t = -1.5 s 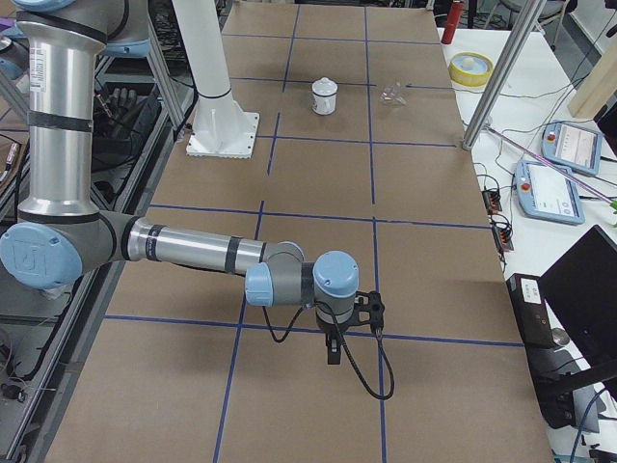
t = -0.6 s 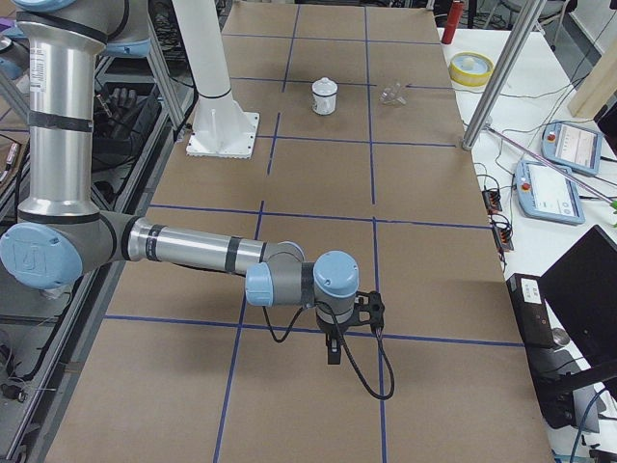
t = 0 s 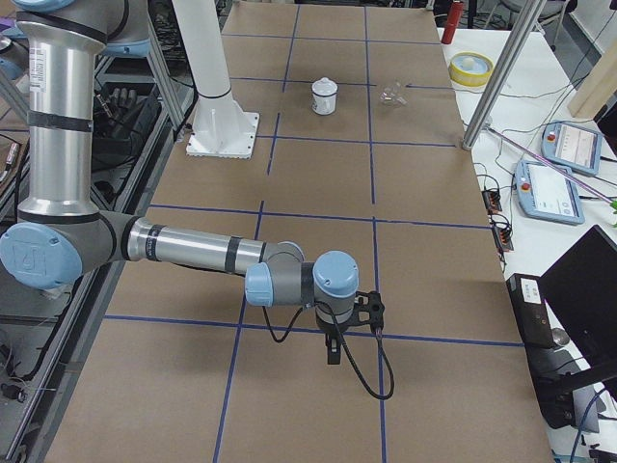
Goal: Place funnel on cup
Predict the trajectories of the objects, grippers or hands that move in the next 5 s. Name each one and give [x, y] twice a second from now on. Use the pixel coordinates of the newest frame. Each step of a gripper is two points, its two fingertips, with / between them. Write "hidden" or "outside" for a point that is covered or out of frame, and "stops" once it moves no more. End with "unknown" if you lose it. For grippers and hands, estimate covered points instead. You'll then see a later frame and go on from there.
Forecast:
white cup lid with knob: [325, 86] [325, 86] [325, 86] [325, 86] [325, 86] [325, 86] [325, 86] [325, 86] [322, 75] [319, 61] [318, 62]
robot's left gripper: outside [365, 23]/[360, 28] [342, 59]/[342, 66] [329, 73]/[331, 83] [328, 77]/[330, 88] [327, 78]/[329, 89] [324, 81]/[325, 91] [324, 84]/[325, 90] [325, 77]/[325, 81] [319, 52]/[317, 56] [319, 68]/[318, 71]

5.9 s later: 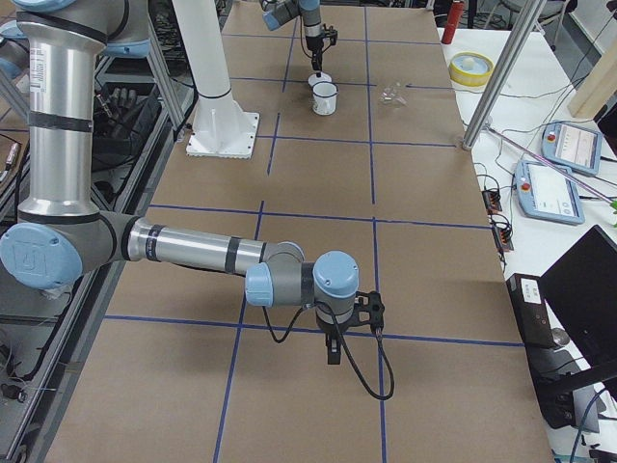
robot's left gripper: [319, 78]/[318, 82] [320, 80]/[319, 84] [320, 82]/[319, 85] [322, 79]/[320, 86] [327, 68]/[328, 76] [345, 70]/[355, 70] [367, 89]/[381, 83] [384, 92]/[398, 86] [392, 92]/[400, 89] [398, 91]/[399, 90] [401, 87]/[402, 86]

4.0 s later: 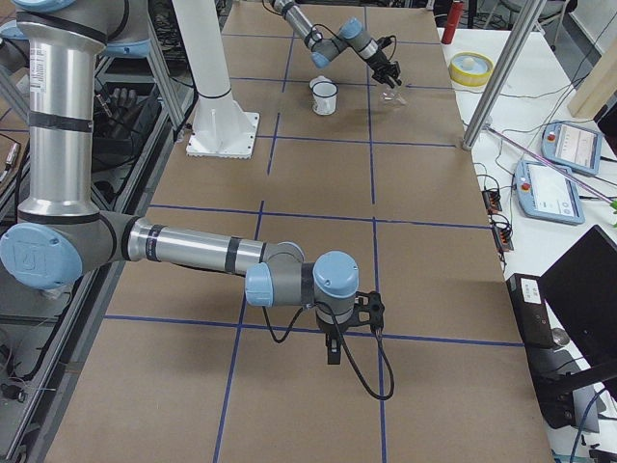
clear funnel: [392, 95] [394, 91] [395, 87] [387, 77] [371, 68] [354, 58] [341, 58] [332, 68] [326, 77] [324, 83] [324, 84]
robot's left gripper: [392, 92]/[400, 89] [398, 91]/[399, 90] [401, 87]/[402, 86] [397, 72]/[398, 71] [373, 59]/[374, 59] [355, 58]/[356, 59] [346, 74]/[346, 75] [335, 84]/[336, 85] [331, 87]/[331, 87] [326, 95]/[326, 96] [325, 97]/[325, 97]

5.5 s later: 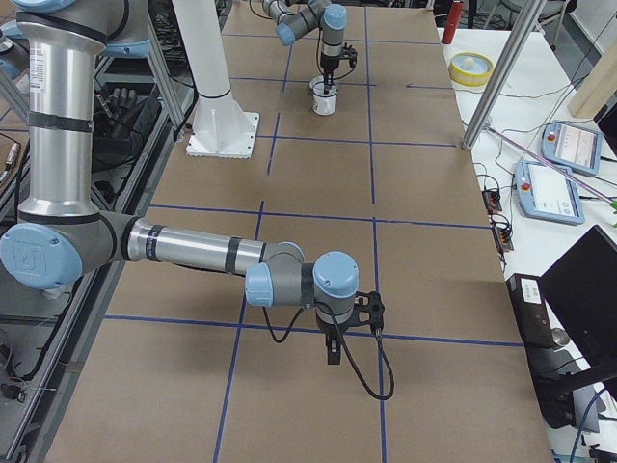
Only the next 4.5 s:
robot's left gripper: [325, 97]/[325, 98] [326, 88]/[327, 99] [343, 56]/[340, 67] [356, 15]/[349, 25] outside/[342, 5] outside/[332, 6] stops

